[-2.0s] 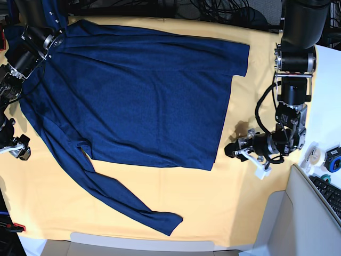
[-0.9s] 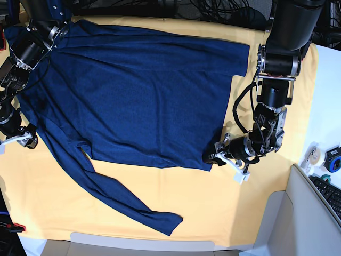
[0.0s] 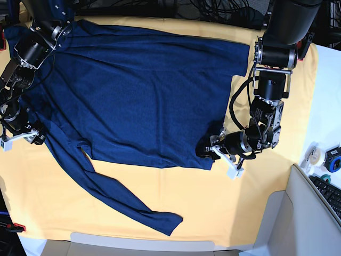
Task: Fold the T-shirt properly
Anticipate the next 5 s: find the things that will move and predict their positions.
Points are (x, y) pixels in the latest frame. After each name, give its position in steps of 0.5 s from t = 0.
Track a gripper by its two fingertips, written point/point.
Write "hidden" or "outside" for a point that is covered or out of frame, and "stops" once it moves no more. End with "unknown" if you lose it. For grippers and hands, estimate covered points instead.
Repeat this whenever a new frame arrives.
navy blue long-sleeve T-shirt: (127, 102) (127, 102) (127, 102) (127, 102) (127, 102) (127, 101) (125, 97) (122, 89) (121, 81) (120, 76) (120, 75)
robot's left gripper: (203, 148)/(195, 149) (200, 145)/(200, 145) (197, 144)/(197, 144) (197, 144)/(197, 144) (197, 144)/(197, 144) (205, 144)/(205, 144) (212, 138)/(212, 138) (225, 125)/(225, 125) (230, 106)/(230, 105) (233, 85)/(233, 85) (234, 77)/(231, 76)
robot's right gripper: (46, 138)/(36, 131) (42, 138)/(30, 131) (54, 138)/(40, 134) (64, 136)/(50, 133) (59, 131)/(58, 131) (48, 128)/(48, 128) (41, 130)/(40, 130) (30, 111)/(29, 111) (29, 87)/(28, 87) (28, 73)/(27, 73) (35, 64)/(34, 64)

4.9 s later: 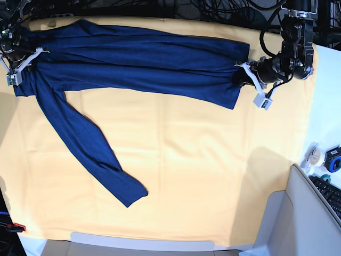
navy blue long-sleeve T-shirt: (120, 75) (120, 75) (120, 75) (120, 75) (120, 75) (120, 74) (123, 70) (124, 69) stops
robot's left gripper: (233, 77)/(232, 77) (237, 80)/(230, 77) (254, 98)/(246, 95) (254, 100)/(246, 97) (254, 102)/(246, 99) (252, 102)/(244, 99) (249, 102)/(242, 99) (250, 101)/(242, 98) (249, 101)/(241, 98) (245, 101)/(237, 98) (245, 100)/(237, 97)
robot's right gripper: (35, 64)/(34, 64) (40, 66)/(27, 67) (19, 91)/(6, 90) (54, 116)/(44, 112) (77, 125)/(66, 123) (70, 116)/(69, 116) (86, 96)/(86, 97) (110, 65)/(110, 65) (120, 60)/(119, 61) (123, 52)/(117, 57) (140, 82)/(127, 93)

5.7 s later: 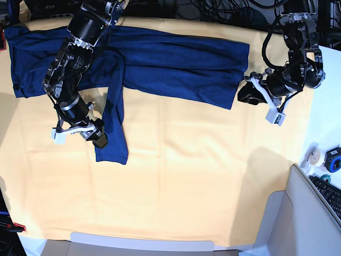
robot's left gripper: (245, 98)/(237, 95) (245, 98)/(237, 96) (245, 99)/(237, 96) (256, 105)/(248, 103) (276, 112)/(268, 111) (276, 112)/(268, 111) (276, 112)/(268, 111) (268, 101)/(259, 97) (265, 89)/(260, 88) (246, 67)/(240, 65) (235, 68)/(229, 65)
robot's right gripper: (107, 142)/(100, 135) (99, 144)/(94, 134) (118, 148)/(113, 139) (165, 141)/(165, 141) (220, 89)/(219, 89) (227, 83)/(227, 83) (235, 89)/(220, 101) (137, 127)/(121, 127) (99, 116)/(84, 112) (74, 115)/(59, 110) (70, 111)/(56, 106)

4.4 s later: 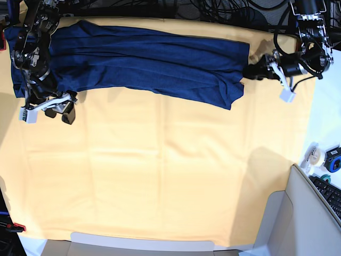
navy blue long-sleeve T-shirt: (127, 62) (127, 62) (127, 62) (127, 62) (126, 63) (125, 63) (114, 61) (100, 60) (94, 60) (91, 60) (90, 60)
robot's left gripper: (250, 72)/(244, 70) (237, 65)/(231, 63) (236, 75)/(230, 74) (228, 74)/(222, 72) (227, 75)/(221, 73) (224, 76)/(223, 76) (195, 74)/(195, 74) (150, 63)/(149, 62) (128, 66)/(128, 65) (119, 67)/(118, 66) (111, 62)/(111, 61)
robot's right gripper: (76, 116)/(61, 111) (70, 111)/(56, 106) (73, 110)/(59, 105) (73, 110)/(59, 105) (73, 110)/(59, 105) (73, 110)/(59, 104) (42, 107)/(30, 98) (18, 94)/(8, 84) (19, 93)/(9, 82) stops

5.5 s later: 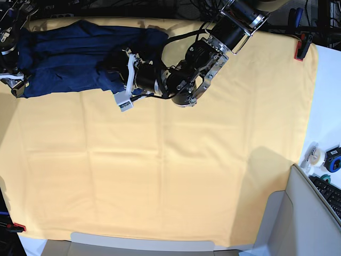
robot's left gripper: (107, 63)/(106, 61) (97, 64)/(93, 56) (77, 59)/(72, 49) (105, 86)/(105, 86) (131, 66)/(131, 66) (113, 64)/(112, 63) (94, 68)/(93, 67) (127, 83)/(127, 83) (126, 60)/(126, 59) (113, 61)/(113, 61) (100, 67)/(100, 66)
robot's right gripper: (24, 92)/(14, 81) (24, 92)/(14, 81) (25, 89)/(16, 78) (26, 89)/(16, 78) (25, 91)/(16, 80) (33, 91)/(24, 80) (32, 91)/(23, 80) (34, 88)/(24, 77) stops

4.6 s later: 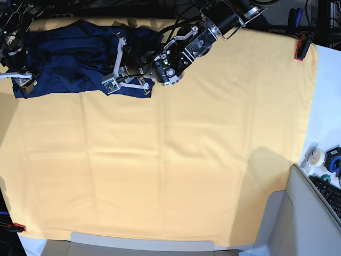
robot's left gripper: (112, 61)/(111, 61) (97, 67)/(97, 66) (84, 90)/(84, 89) (125, 73)/(125, 73) (136, 51)/(135, 50) (130, 45)/(129, 45) (108, 40)/(108, 40) (111, 64)/(110, 63) (132, 57)/(132, 56) (116, 37)/(116, 36) (105, 34)/(105, 33)

